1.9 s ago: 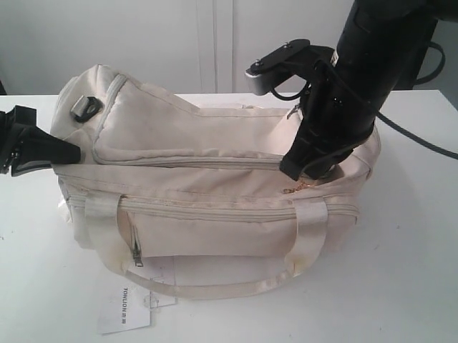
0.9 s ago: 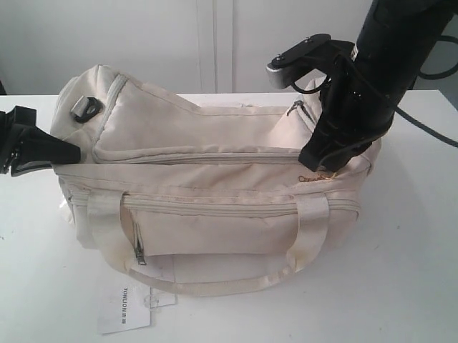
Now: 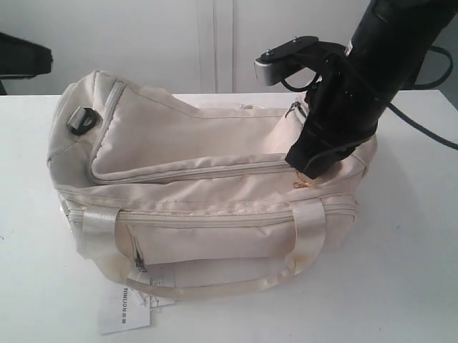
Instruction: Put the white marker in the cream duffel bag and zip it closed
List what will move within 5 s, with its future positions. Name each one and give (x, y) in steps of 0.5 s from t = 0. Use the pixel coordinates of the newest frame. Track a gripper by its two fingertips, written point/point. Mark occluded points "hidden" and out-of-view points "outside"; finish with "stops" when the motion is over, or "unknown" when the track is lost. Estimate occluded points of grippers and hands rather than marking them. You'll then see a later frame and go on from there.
left gripper: (52, 54)/(51, 69) (189, 98)/(205, 136) (231, 130)/(251, 166) (246, 155)/(260, 185) (247, 153)/(248, 166) (240, 153)/(252, 188) (237, 169)/(247, 193) (237, 175)/(242, 189) (236, 175)/(237, 185) stops
right gripper: (302, 172)/(311, 177) (300, 170)/(309, 176) (292, 162)/(301, 170) (292, 161)/(301, 169) (301, 158)/(311, 167) (303, 157)/(314, 167) (301, 157)/(311, 167) (309, 154)/(319, 163) (321, 150)/(331, 158) (330, 146)/(341, 154) (328, 139)/(338, 147)

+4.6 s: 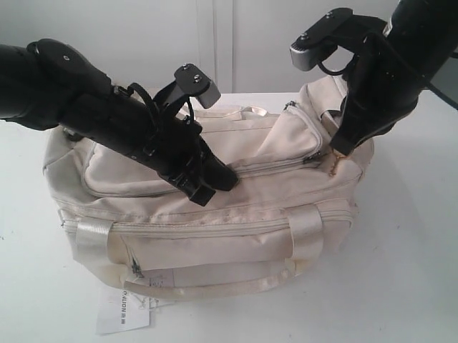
left gripper: (235, 175)/(235, 184) (235, 176)/(234, 185) (235, 176)/(234, 186) (236, 178)/(235, 187) (239, 172)/(238, 181) (267, 164)/(266, 173) (298, 160)/(298, 168) (309, 154)/(308, 162) (304, 151)/(302, 159) (308, 145)/(306, 153) (310, 148)/(308, 156)
right gripper: (332, 146)/(342, 154) (327, 137)/(336, 144) (321, 128)/(330, 135) (320, 120)/(328, 127) (321, 118)/(329, 125) (316, 112)/(324, 121) (309, 103)/(318, 113) (311, 99)/(319, 110) (310, 99)/(318, 109) (301, 90)/(309, 101) (294, 78)/(301, 90)

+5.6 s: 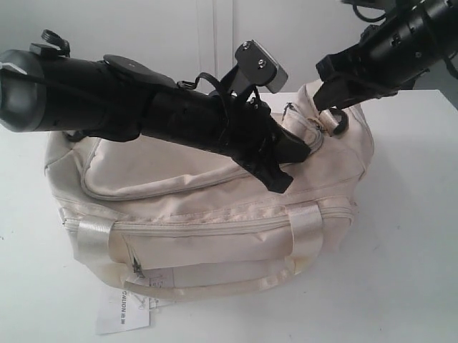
right gripper: (314, 99)/(319, 110) (296, 106)/(300, 117) (296, 116)/(300, 127) (306, 115)/(311, 126) (309, 108)/(314, 119) (311, 109)/(316, 120) (317, 116)/(323, 127) (325, 126)/(331, 140) (328, 125)/(333, 147) (322, 125)/(327, 136) (324, 108)/(329, 115)

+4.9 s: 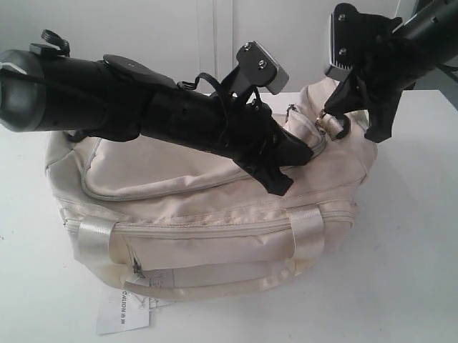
left gripper: (312, 151)/(310, 159) (313, 152)/(311, 160) (313, 152)/(311, 160) (314, 153)/(312, 161) (314, 154)/(312, 161) (314, 151)/(311, 159) (313, 146)/(311, 154) (313, 145)/(311, 153) (315, 150)/(313, 158) (293, 90)/(306, 108) (287, 102)/(294, 117)
right gripper: (324, 107)/(329, 113) (325, 114)/(329, 129) (326, 116)/(332, 142) (321, 130)/(331, 153) (325, 126)/(330, 135) (317, 100)/(322, 108) (316, 84)/(321, 92) (311, 78)/(317, 86) (309, 72)/(318, 88) (329, 59)/(337, 79) (352, 54)/(366, 77)

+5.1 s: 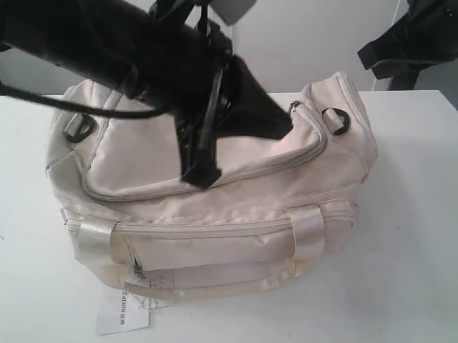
left gripper: (288, 119)/(290, 129) (143, 160)/(145, 170) outside outside outside outside outside outside outside outside outside
right gripper: (359, 54)/(376, 77) (361, 57)/(379, 85) (379, 74)/(406, 99) outside outside outside outside outside outside outside outside

